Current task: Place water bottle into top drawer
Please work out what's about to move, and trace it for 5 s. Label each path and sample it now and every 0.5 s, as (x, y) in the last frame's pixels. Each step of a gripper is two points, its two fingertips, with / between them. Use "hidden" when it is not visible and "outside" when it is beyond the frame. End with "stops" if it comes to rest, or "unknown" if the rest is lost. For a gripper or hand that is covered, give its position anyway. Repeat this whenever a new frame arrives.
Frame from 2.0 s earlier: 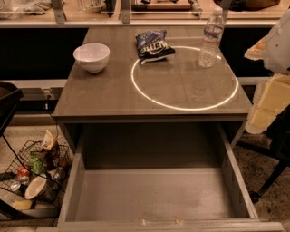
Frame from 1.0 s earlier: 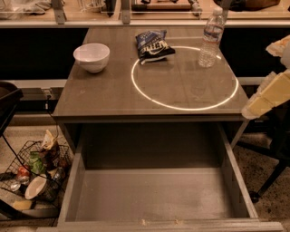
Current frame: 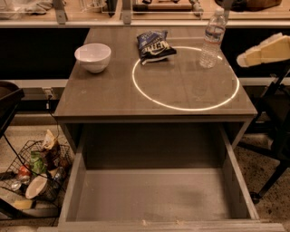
robot gripper: (241, 62)/(241, 58) (240, 59)/(240, 56) (232, 53)/(232, 50) (228, 45)/(229, 41) (224, 36)/(225, 33) (223, 33)/(223, 30) (217, 32)/(217, 29) (206, 39)/(207, 36) (199, 43)/(201, 40) (201, 39)/(207, 33) (199, 35)/(208, 29)

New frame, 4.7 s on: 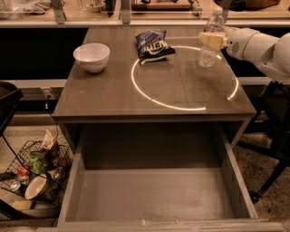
clear plastic water bottle: (212, 39) (208, 36) (204, 33) (199, 27) (198, 24) (199, 34) (212, 60) (234, 87) (252, 120) (257, 143) (236, 149)
robot gripper: (201, 37)/(209, 31) (198, 34)/(207, 28) (196, 31)/(205, 25) (191, 26)/(201, 20) (189, 23)/(200, 17) (189, 33)/(201, 25) (201, 60)/(214, 49) (221, 89)/(234, 74) (241, 122)/(251, 106) (247, 146)/(256, 129) (227, 152)/(236, 135)

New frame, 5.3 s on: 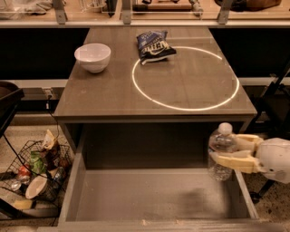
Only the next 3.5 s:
clear plastic water bottle: (222, 153) (196, 155) (181, 156) (176, 160) (172, 164) (171, 164) (170, 162) (170, 161)
robot gripper: (213, 156)/(222, 139) (188, 159)/(195, 142) (174, 160)/(181, 144) (171, 163)/(177, 147) (167, 167)/(173, 151) (166, 166)/(172, 151) (164, 164)/(172, 150) (164, 165)/(172, 148)

